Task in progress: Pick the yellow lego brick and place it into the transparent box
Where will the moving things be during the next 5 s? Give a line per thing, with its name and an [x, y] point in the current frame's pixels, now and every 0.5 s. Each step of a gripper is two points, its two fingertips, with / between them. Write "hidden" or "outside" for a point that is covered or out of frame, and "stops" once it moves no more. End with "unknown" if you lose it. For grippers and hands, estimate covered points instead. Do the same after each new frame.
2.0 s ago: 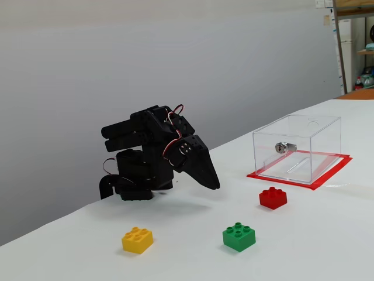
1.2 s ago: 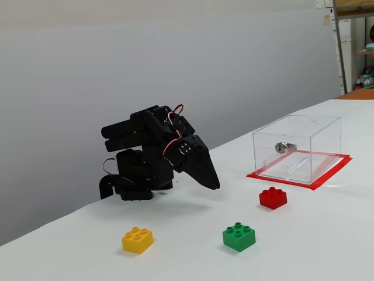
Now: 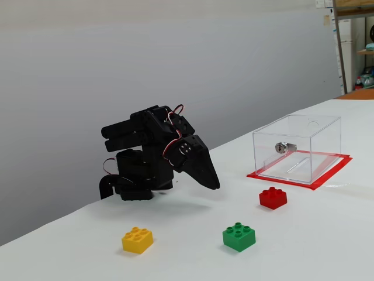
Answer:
gripper: [214, 194]/[214, 194] [214, 194]/[214, 194] [214, 194]/[214, 194] [212, 188]/[212, 188] [210, 157]/[210, 157] [175, 158]/[174, 158] [143, 176]/[127, 178] [140, 197]/[118, 198] [139, 214]/[118, 215] [141, 226]/[119, 226] [145, 240]/[123, 238]

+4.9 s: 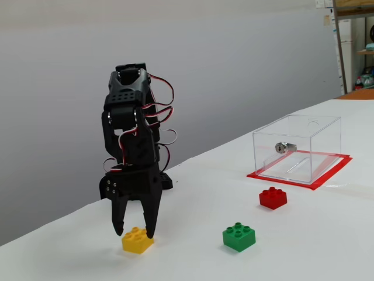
yellow lego brick: [138, 241] [139, 241] [140, 241] [142, 237] [153, 208] [176, 156] [211, 127] [240, 113] [258, 106] [274, 100] [290, 94]
gripper: [144, 238]/[122, 237] [147, 244]/[125, 242] [147, 245]/[134, 244] [147, 245]/[134, 244] [157, 218]/[143, 219] [189, 152]/[175, 157] [216, 123]/[204, 129] [248, 111]/[240, 116] [259, 100]/[255, 105] [277, 88]/[277, 92] [288, 91]/[291, 95]

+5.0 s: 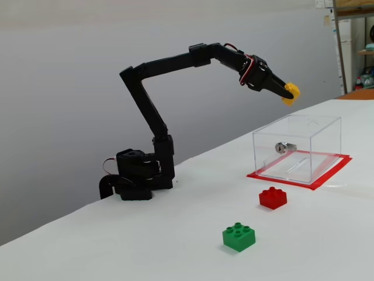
yellow lego brick: [290, 94] [294, 92] [296, 93] [295, 129] [295, 151] stops
gripper: [288, 91]/[291, 95] [294, 88]/[297, 91] [294, 88]/[297, 91] [293, 89]/[297, 94] [294, 90]/[299, 95] [293, 86]/[293, 86] [275, 94]/[275, 94] [252, 120]/[252, 120] [232, 158]/[232, 158] [223, 181]/[223, 181] [219, 192]/[219, 193]

